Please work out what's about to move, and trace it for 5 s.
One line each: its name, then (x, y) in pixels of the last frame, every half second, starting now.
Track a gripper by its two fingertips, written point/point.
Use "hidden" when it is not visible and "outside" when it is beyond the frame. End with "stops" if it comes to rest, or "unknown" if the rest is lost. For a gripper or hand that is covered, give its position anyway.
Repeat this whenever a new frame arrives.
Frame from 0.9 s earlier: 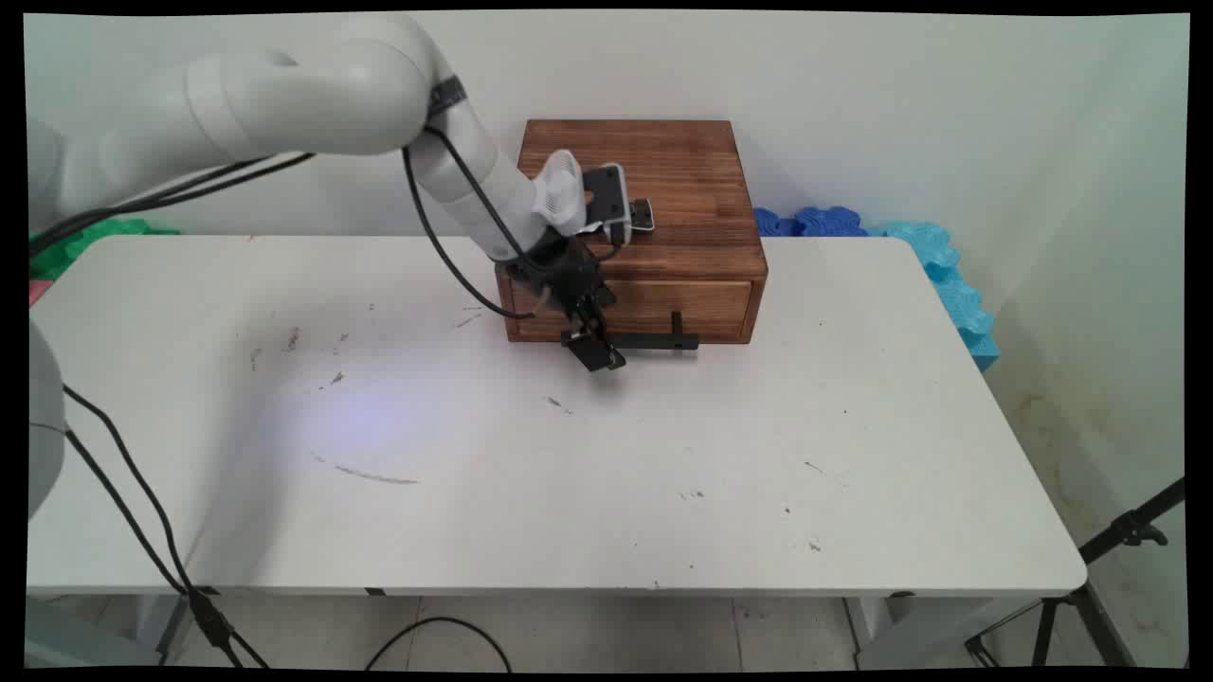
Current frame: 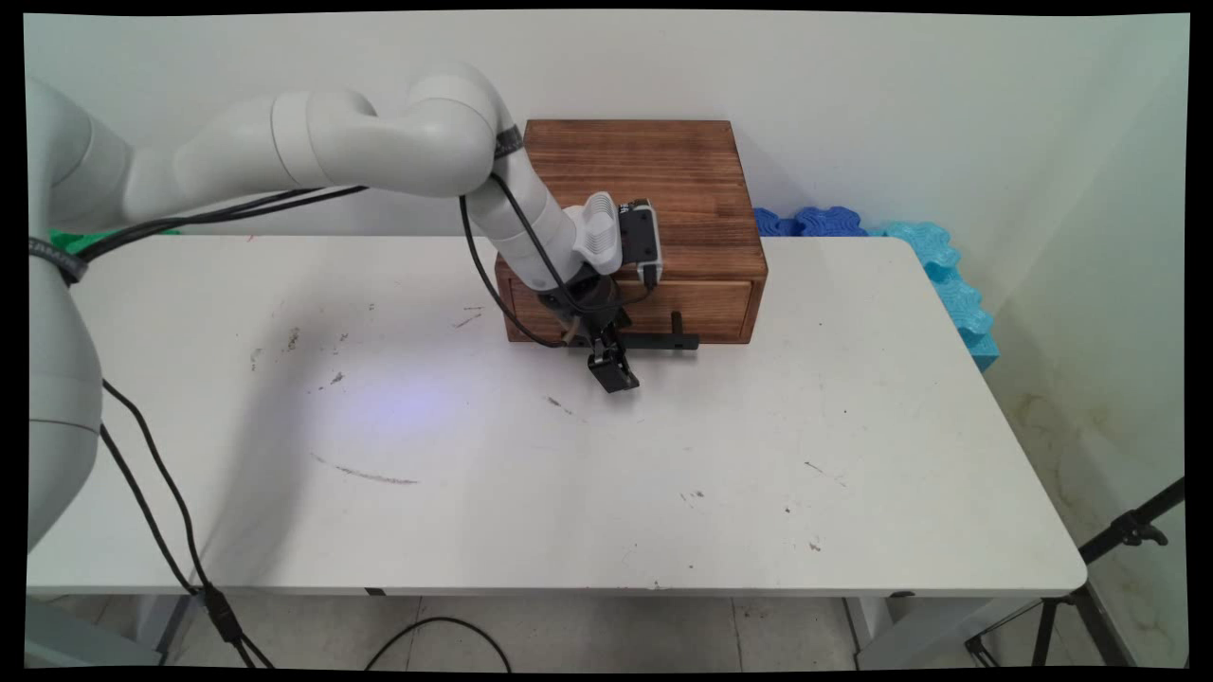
wooden drawer with black handle: (631, 235) (631, 235) (631, 236) (632, 247) (633, 265) (634, 286) (636, 308) (637, 331) (638, 353) (639, 374) (641, 388)
flat blue box: hidden hidden hidden hidden (635, 296) (635, 310) (636, 334) (637, 358) (638, 379) (639, 399) (639, 413)
orange and black snack wrapper: hidden hidden hidden hidden hidden hidden hidden (668, 308) (670, 327) (672, 344) (673, 356)
black robot gripper: (631, 385)/(612, 337) (633, 391)/(614, 341) (636, 399)/(615, 345) (637, 415)/(616, 358) (639, 443)/(617, 380) (642, 476)/(617, 409) (643, 512)/(616, 441) (643, 548)/(615, 474) (641, 584)/(612, 505) (638, 619)/(609, 534) (635, 642)/(606, 555)

